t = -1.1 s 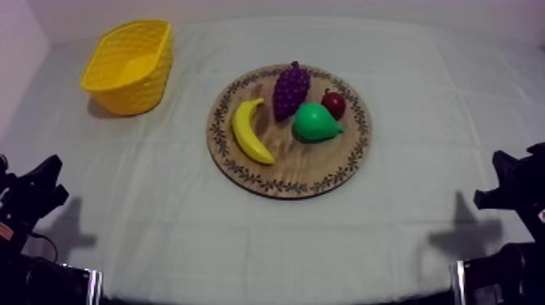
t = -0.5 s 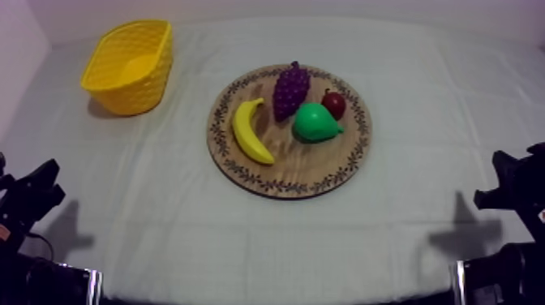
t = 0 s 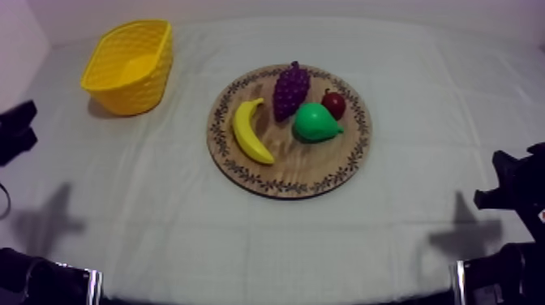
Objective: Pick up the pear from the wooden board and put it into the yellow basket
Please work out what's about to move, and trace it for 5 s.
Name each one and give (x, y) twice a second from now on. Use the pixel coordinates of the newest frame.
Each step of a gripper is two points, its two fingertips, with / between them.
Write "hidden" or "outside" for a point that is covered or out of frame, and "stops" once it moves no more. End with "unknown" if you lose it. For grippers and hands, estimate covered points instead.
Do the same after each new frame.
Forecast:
green pear: (316, 123) (316, 123) (316, 123) (316, 123) (316, 123) (316, 123) (315, 121) (302, 98) (264, 25) hidden (88, 28)
robot's left gripper: (34, 114)/(35, 114) (77, 9)/(78, 9) (195, 0)/(197, 1) (248, 70)/(259, 84) (235, 65)/(274, 113) (265, 76)/(301, 116) (288, 98)/(318, 133) (293, 106)/(317, 132) (246, 42)/(279, 64) outside (65, 49)/(97, 48)

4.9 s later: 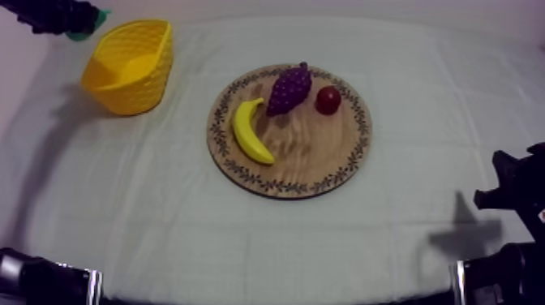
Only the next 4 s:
green pear: (84, 23) (103, 47) (119, 70) (123, 87) (135, 82) stops
robot's left gripper: (64, 37)/(97, 37) (87, 60)/(117, 60) (115, 73)/(143, 73) (113, 67)/(132, 67) (66, 57)/(67, 57) (7, 82)/(7, 82) (6, 121)/(6, 121) (52, 156)/(52, 156) (57, 161)/(58, 161)

